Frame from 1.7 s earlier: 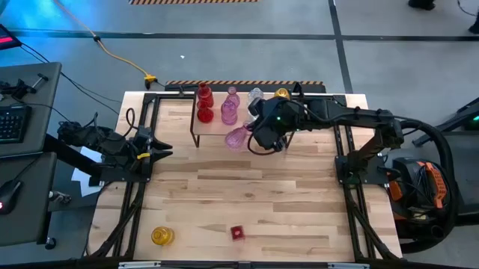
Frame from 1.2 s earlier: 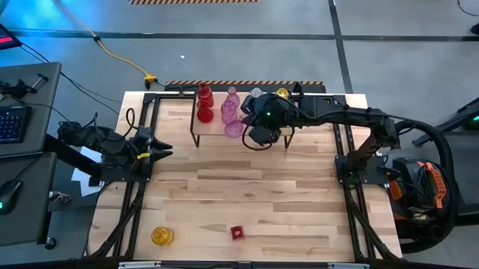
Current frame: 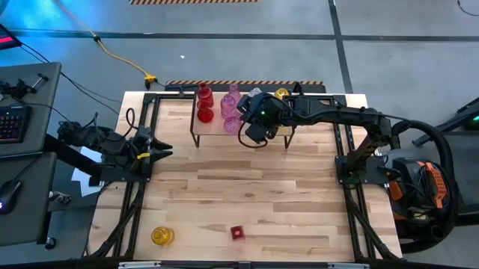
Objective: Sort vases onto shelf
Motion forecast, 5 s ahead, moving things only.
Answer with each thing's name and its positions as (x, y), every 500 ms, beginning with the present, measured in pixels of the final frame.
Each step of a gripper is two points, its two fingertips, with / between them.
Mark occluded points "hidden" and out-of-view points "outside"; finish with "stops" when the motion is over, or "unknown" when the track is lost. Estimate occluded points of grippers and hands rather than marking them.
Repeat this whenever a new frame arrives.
purple ribbed glass vase: (234, 123) (233, 124) (231, 124) (224, 126) stops
robot's right gripper: (242, 118)/(242, 118) (243, 120)/(243, 120) (244, 122)/(241, 119) (242, 118)/(239, 114) (233, 132)/(231, 128) (220, 138)/(219, 137) (215, 134)/(215, 134) (212, 130)/(212, 130) (215, 125)/(215, 125) (216, 125)/(216, 125) (211, 123)/(211, 123)

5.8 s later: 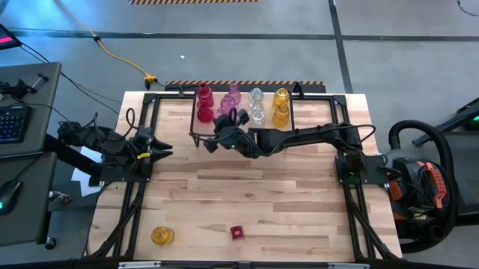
robot's right gripper: (213, 119)/(213, 119) (218, 118)/(218, 118) (219, 118)/(219, 118) (219, 120)/(219, 120) (215, 107)/(215, 107) (231, 91)/(231, 91) (232, 72)/(232, 72) (241, 61)/(241, 61) (247, 78)/(247, 78) (242, 117)/(242, 117) (245, 150)/(245, 150)

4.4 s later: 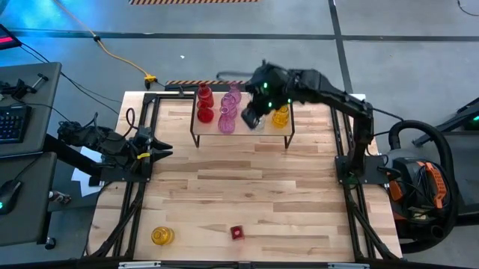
robot's left gripper: (173, 148)/(173, 153) (173, 148)/(173, 153) (173, 148)/(173, 153) (173, 147)/(173, 152) (173, 148)/(174, 153) (174, 147)/(174, 151) (175, 153)/(175, 159) (178, 159)/(176, 166) (183, 162)/(181, 170) (186, 164)/(184, 171) (187, 164)/(185, 172)
robot's right gripper: (243, 111)/(243, 111) (245, 146)/(245, 146) (244, 172)/(244, 172) (243, 200)/(244, 192) (238, 212)/(241, 204) (236, 210)/(240, 202) (235, 207)/(239, 200) (239, 216)/(243, 210) (237, 226)/(242, 219) (237, 233)/(242, 227) (238, 229)/(238, 228)

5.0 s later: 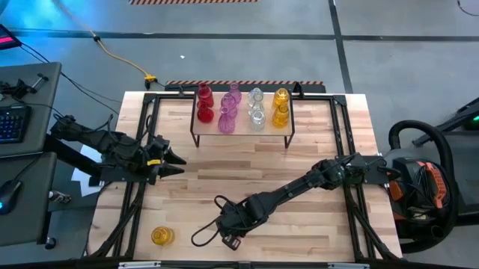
red square glass vase: (233, 234) (224, 221) (214, 205) (209, 193) (209, 189) stops
robot's left gripper: (187, 164)/(185, 172) (186, 168)/(183, 176) (193, 174)/(189, 183) (204, 179)/(201, 188) (214, 176)/(212, 184) (218, 181)/(215, 189) stops
robot's right gripper: (238, 229)/(238, 228) (229, 218)/(229, 218) (219, 201)/(219, 200) (216, 183)/(216, 183) (216, 180)/(216, 180) (215, 180)/(215, 180) (214, 178)/(214, 178) (213, 178)/(213, 178) (212, 179)/(214, 177) stops

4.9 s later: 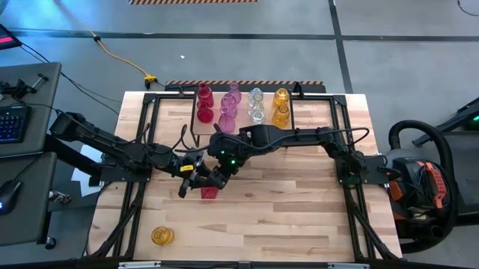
red square glass vase: (210, 188) (209, 190) (208, 193) (203, 203) (204, 198) (206, 173) (203, 149) (201, 134) (204, 132) (204, 127) (205, 126)
robot's left gripper: (217, 181)/(215, 187) (217, 182)/(214, 187) (215, 185)/(213, 190) (211, 194)/(209, 198) (211, 189)/(209, 195) (210, 164)/(209, 170) (204, 140)/(206, 145) (200, 123)/(204, 128) (204, 122)/(209, 126) (203, 116)/(208, 120) (202, 115)/(208, 119)
robot's right gripper: (212, 177)/(215, 174) (213, 178)/(216, 175) (212, 178)/(215, 175) (211, 175)/(214, 170) (210, 175)/(214, 171) (216, 161)/(219, 157) (230, 139)/(232, 133) (234, 139)/(236, 132) (234, 140)/(236, 134) stops

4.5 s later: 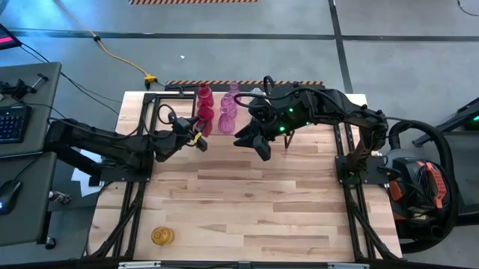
robot's left gripper: (203, 116)/(208, 120) (202, 115)/(208, 119) (200, 114)/(208, 120) (201, 114)/(209, 120) (198, 111)/(206, 118) (197, 112)/(203, 119) (192, 125)/(192, 135) (184, 154)/(178, 164) (165, 188)/(156, 196) (149, 210)/(139, 217) (153, 217)/(145, 227)
robot's right gripper: (235, 143)/(236, 137) (235, 143)/(236, 137) (235, 143)/(236, 137) (235, 143)/(236, 137) (235, 143)/(236, 137) (234, 142)/(236, 136) (234, 142)/(236, 136) (225, 158)/(228, 153) (219, 172)/(223, 168) (216, 181)/(220, 177) (218, 179)/(222, 175)

